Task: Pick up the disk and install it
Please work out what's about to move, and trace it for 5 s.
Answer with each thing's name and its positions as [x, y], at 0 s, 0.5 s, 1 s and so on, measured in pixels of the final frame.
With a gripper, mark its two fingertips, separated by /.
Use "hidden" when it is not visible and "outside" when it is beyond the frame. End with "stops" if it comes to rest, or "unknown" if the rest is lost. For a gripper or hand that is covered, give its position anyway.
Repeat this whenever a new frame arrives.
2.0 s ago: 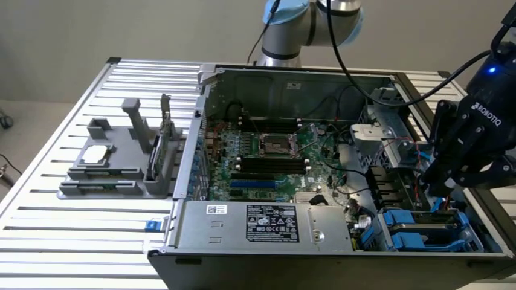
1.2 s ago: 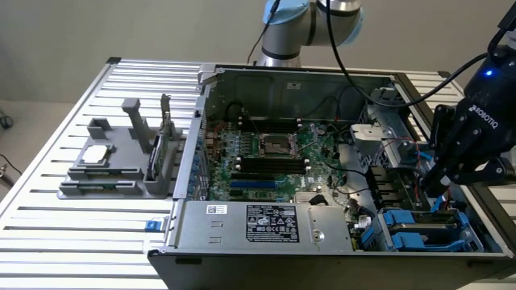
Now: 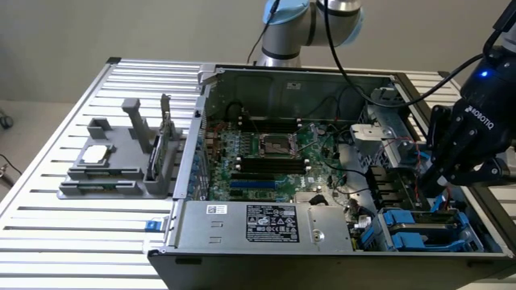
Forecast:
gripper: [432, 197]/[430, 193] [431, 197]/[429, 193] [432, 200]/[430, 196] [434, 203]/[431, 199] [435, 205]/[433, 201] [436, 207]/[433, 203] [437, 209]/[434, 205] [436, 212]/[433, 208] [433, 213]/[431, 209] stops

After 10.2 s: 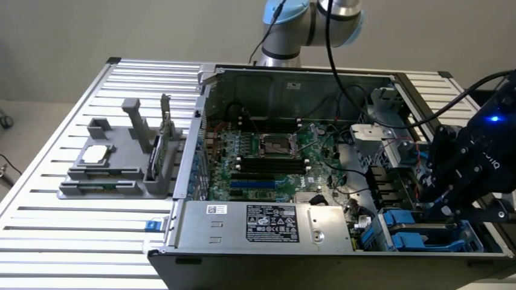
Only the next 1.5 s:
gripper: [436, 221]/[428, 206] [431, 219]/[424, 204] [424, 215]/[417, 201] [424, 215]/[417, 200]

